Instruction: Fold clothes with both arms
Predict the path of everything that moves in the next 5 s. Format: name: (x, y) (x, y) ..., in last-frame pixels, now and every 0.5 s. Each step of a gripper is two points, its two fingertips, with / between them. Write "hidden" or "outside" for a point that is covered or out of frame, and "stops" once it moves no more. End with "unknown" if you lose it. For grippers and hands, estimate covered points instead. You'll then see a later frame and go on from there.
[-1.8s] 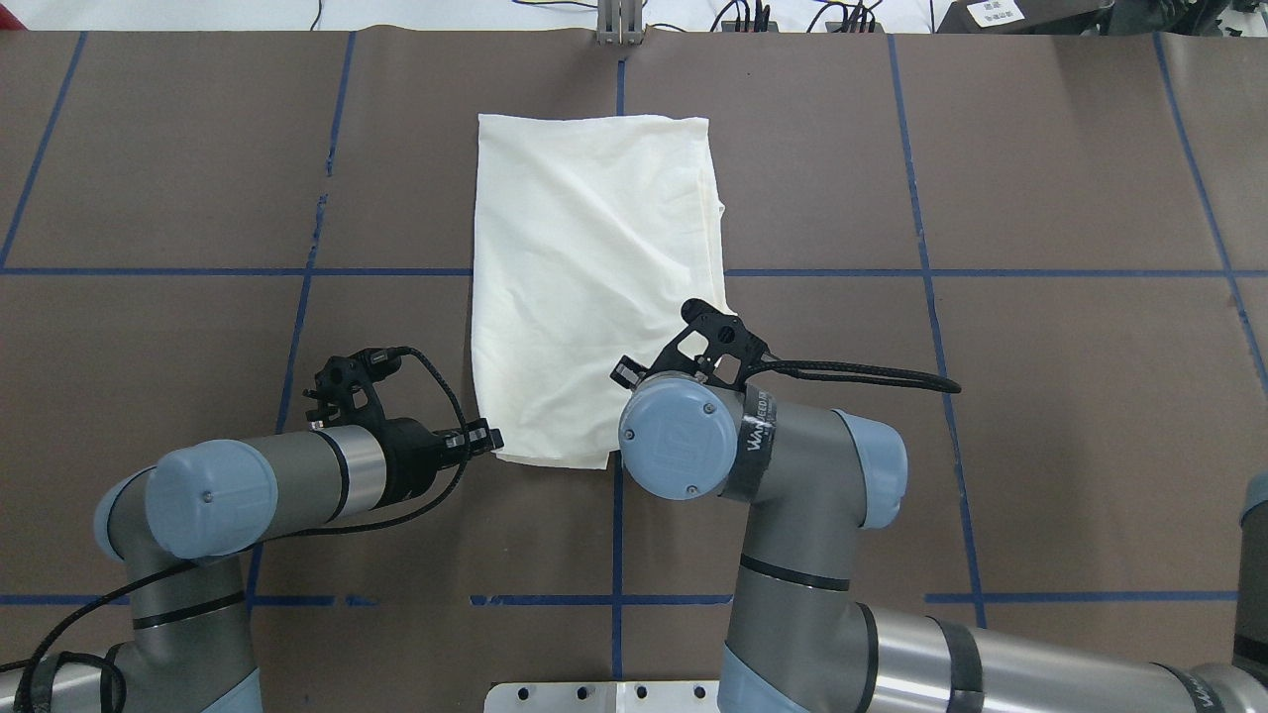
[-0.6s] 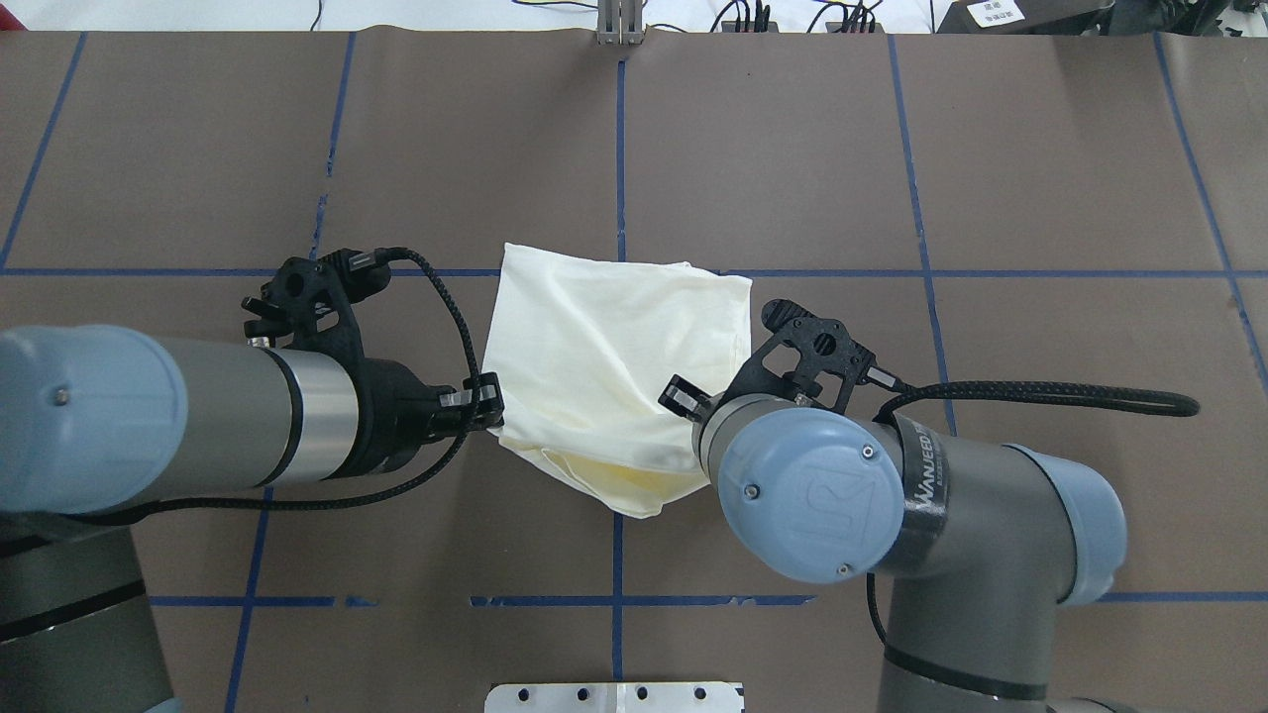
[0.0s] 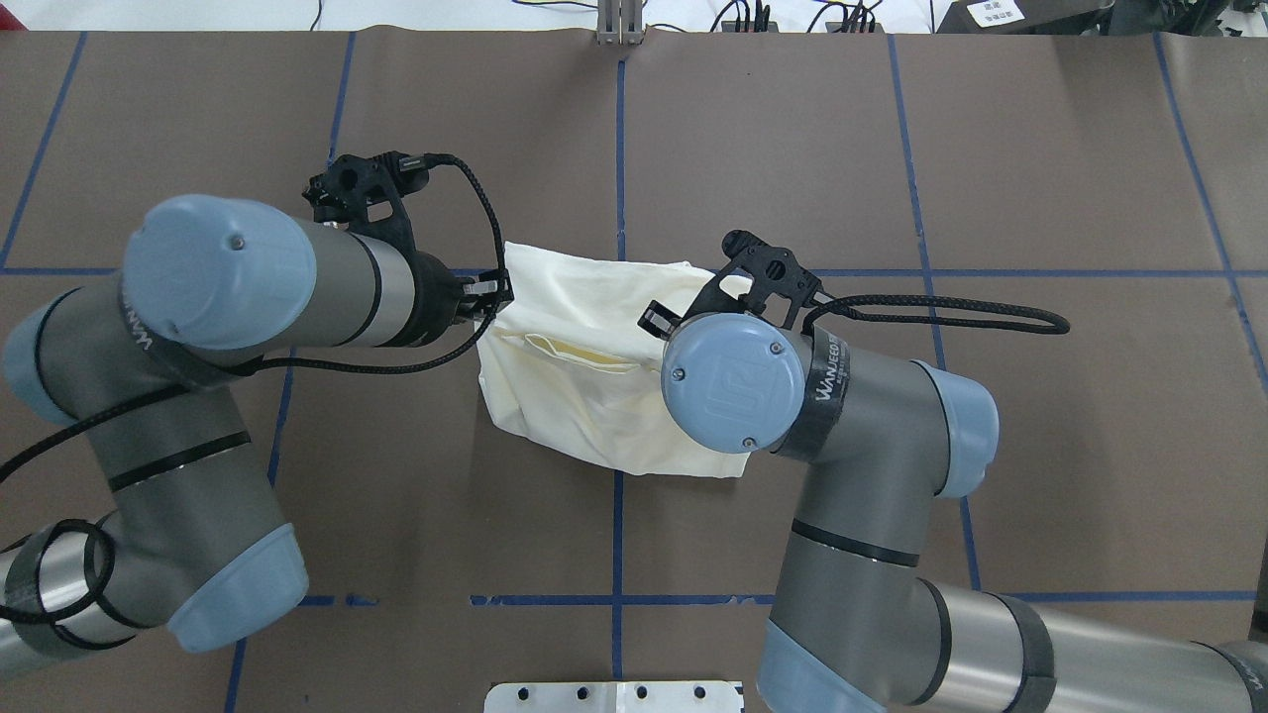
robot's left gripper: (487, 311)/(489, 311) (500, 255)/(502, 255) (517, 252)/(519, 252) (518, 253)/(529, 252) (483, 240)/(555, 237) (481, 237)/(555, 235) (478, 240)/(552, 238) (476, 242)/(549, 239) (483, 269)/(554, 267) (509, 321)/(572, 319) (539, 328)/(557, 327)
robot's right gripper: (696, 345)/(699, 347) (695, 316)/(698, 318) (709, 305)/(711, 306) (694, 284)/(713, 294) (653, 268)/(719, 297) (631, 327)/(702, 343) (655, 312)/(724, 321) (710, 233)/(777, 246) (737, 145)/(804, 169) (726, 133)/(794, 158) (727, 135)/(795, 159)

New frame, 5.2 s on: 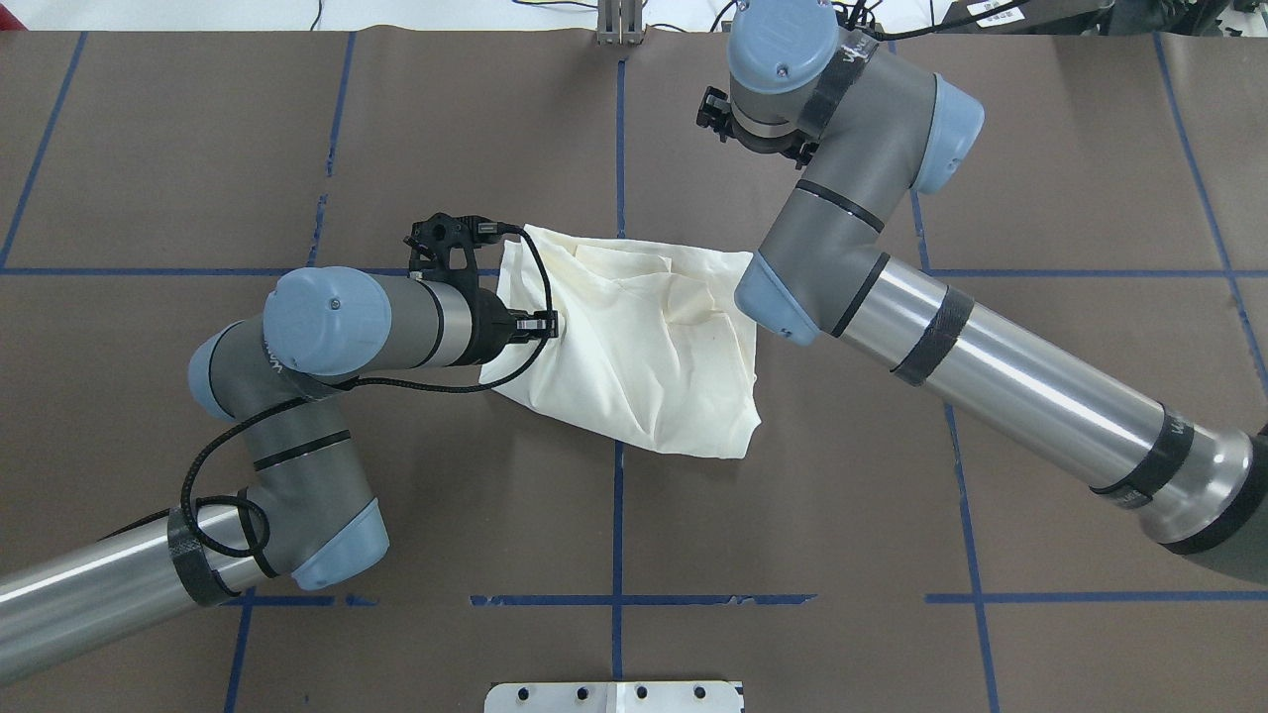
cream white garment: (626, 341) (617, 342) (596, 344) (569, 348) (561, 351) (561, 351) (559, 351) (552, 353) stops
robot's left gripper: (543, 328)/(552, 328) (523, 333)/(524, 333) (484, 341)/(485, 341) (450, 355)/(451, 355) (443, 345)/(459, 347) (433, 343)/(490, 343) (460, 384)/(518, 380) (443, 388)/(500, 384) (441, 355)/(500, 349) (359, 283)/(434, 290) (77, 125)/(166, 169)
robot's right gripper: (728, 137)/(796, 162) (726, 144)/(794, 169) (723, 150)/(791, 174) (722, 151)/(790, 176) (721, 152)/(789, 176) (720, 152)/(788, 176) (721, 153)/(789, 177) (720, 154)/(788, 178) (715, 153)/(785, 174) (802, 151)/(879, 159) (1076, 143)/(1159, 127)

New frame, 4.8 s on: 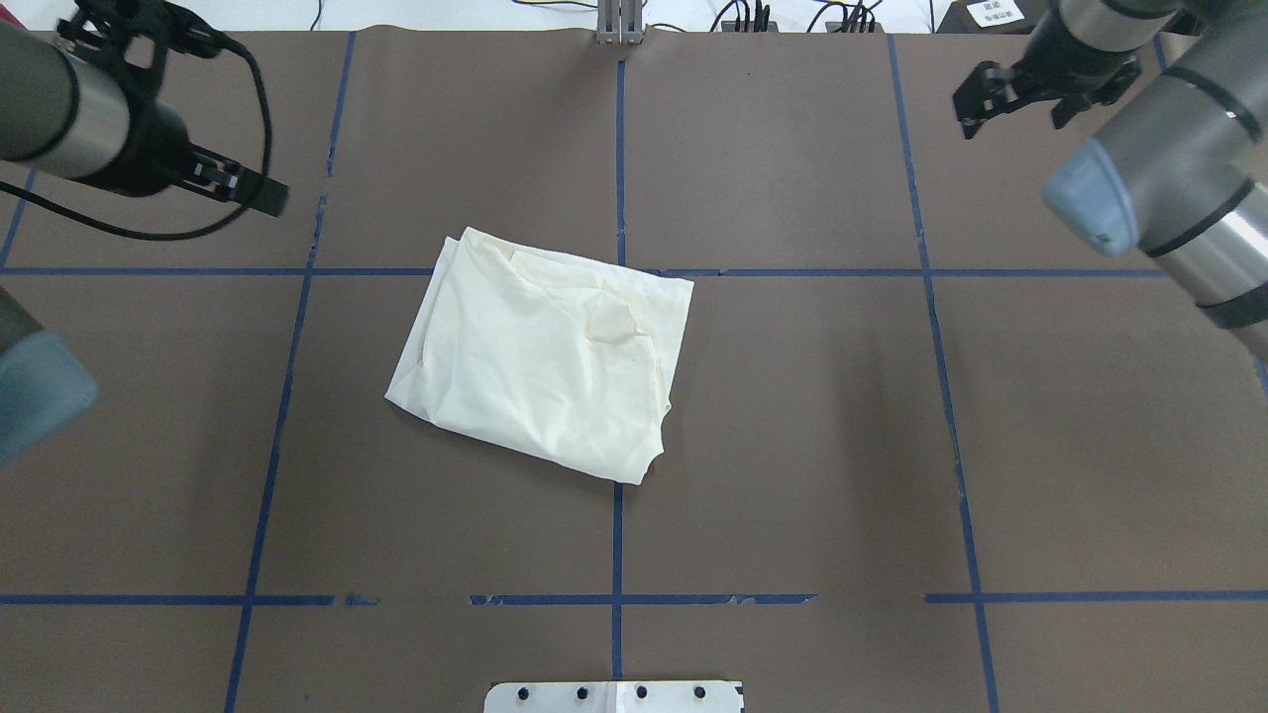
robot's left gripper: (190, 172)/(276, 204) outside outside outside outside outside stops
robot's right gripper: (970, 135)/(1052, 125) (1266, 201)/outside outside outside outside stops

